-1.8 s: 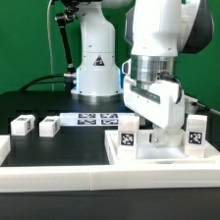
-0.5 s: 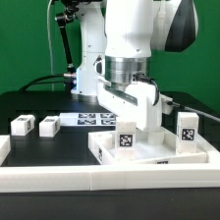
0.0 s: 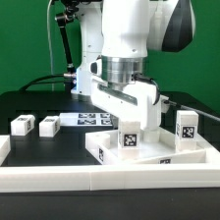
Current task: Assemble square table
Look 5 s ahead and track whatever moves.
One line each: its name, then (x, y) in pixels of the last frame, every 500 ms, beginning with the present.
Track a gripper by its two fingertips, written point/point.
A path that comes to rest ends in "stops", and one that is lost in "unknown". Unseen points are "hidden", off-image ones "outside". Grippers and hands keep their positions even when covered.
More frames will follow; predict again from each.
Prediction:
white square tabletop: (143, 148) (136, 147) (132, 145) (137, 143) (138, 140) (132, 137) (128, 136) (119, 136) (128, 139) (136, 142) (140, 143)
white table leg with tags: (129, 139) (141, 138) (152, 135) (167, 129) (175, 123) (171, 119) (169, 116) (158, 114) (160, 114) (165, 115) (167, 116)
white table leg with tags: (187, 131) (179, 126) (174, 120) (165, 115) (152, 110) (137, 108) (126, 107) hidden hidden (109, 110) (111, 111)
gripper: (121, 136)/(124, 138) (102, 136)/(105, 137) (96, 136)/(100, 137) (100, 136)/(104, 137) (99, 138)/(102, 138) (97, 139)/(100, 138) (104, 139)/(106, 138) (108, 141)/(110, 140) (126, 148)/(126, 147) (140, 151)/(139, 150) (145, 152)/(145, 151)

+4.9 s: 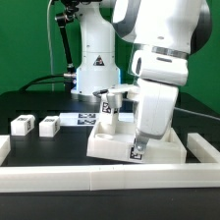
white square tabletop: (136, 142) (152, 147) (159, 149) (159, 150) (159, 151) stops
white table leg with tags: (165, 116) (176, 118) (181, 119) (181, 120) (179, 121) stops
white table leg with tags: (110, 110) (118, 113) (122, 114) (122, 115) (121, 119) (120, 122) stops
gripper: (140, 151)/(140, 150) (166, 156)/(165, 155) (162, 157)/(161, 156) (168, 157)/(168, 156) (169, 159)/(166, 151) (167, 135)/(161, 124) (149, 109)/(152, 103) (135, 109)/(154, 106) (121, 109)/(155, 109) (101, 101)/(140, 100) (73, 96)/(113, 92)

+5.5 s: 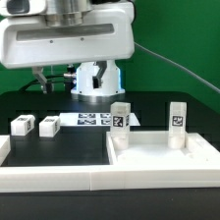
gripper: (52, 92)/(92, 88) (38, 97)/(74, 95) (34, 100)/(69, 97) (34, 115)/(66, 115) (27, 117)/(58, 116) (23, 120)/(54, 119) (29, 123)/(59, 121) (32, 123)/(61, 122) (32, 121)/(60, 122) (33, 123)/(61, 124) (37, 125)/(66, 126)

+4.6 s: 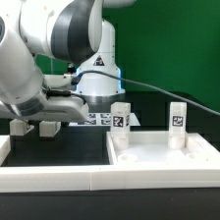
white table leg with tags: (50, 126) (50, 126) (50, 126) (52, 126) (52, 122) (51, 117) (47, 118) (42, 119) (60, 117) (72, 117) (105, 115)
gripper: (34, 123)/(62, 125) (37, 125)/(66, 126) (39, 128)/(67, 129) (46, 129)/(59, 129) (45, 127)/(58, 127) (44, 118)/(59, 118) (40, 119)/(55, 119) (34, 115)/(51, 115) (52, 110)/(71, 111) (65, 106)/(84, 107) (102, 98)/(123, 98)

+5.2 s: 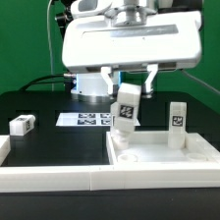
white table leg with tags: (127, 112) (141, 112) (156, 112) (170, 112) (179, 118) (192, 121) (200, 124) (204, 126) (204, 126) (201, 127) (198, 128)
gripper: (119, 97)/(141, 96) (123, 95)/(145, 94) (151, 96)/(173, 94) (162, 97)/(184, 94) (171, 103)/(192, 100) (176, 106)/(197, 103) (194, 110)/(214, 107) (197, 111)/(217, 108) (193, 112)/(213, 109) (191, 111)/(211, 108) (191, 112)/(210, 109)

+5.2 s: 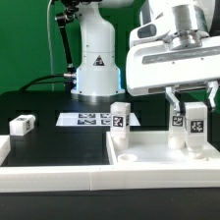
white table leg with tags: (196, 129) (198, 131) (198, 132) (198, 135) (198, 135) (196, 136) stops
gripper: (187, 113)/(206, 110) (188, 115)/(207, 113) (189, 118)/(208, 116) (189, 119)/(208, 117) (189, 120)/(208, 118) (188, 125)/(207, 123) (188, 126)/(207, 123) (176, 124)/(218, 118) (174, 114)/(217, 108) (174, 119)/(217, 113) (169, 123)/(211, 117)

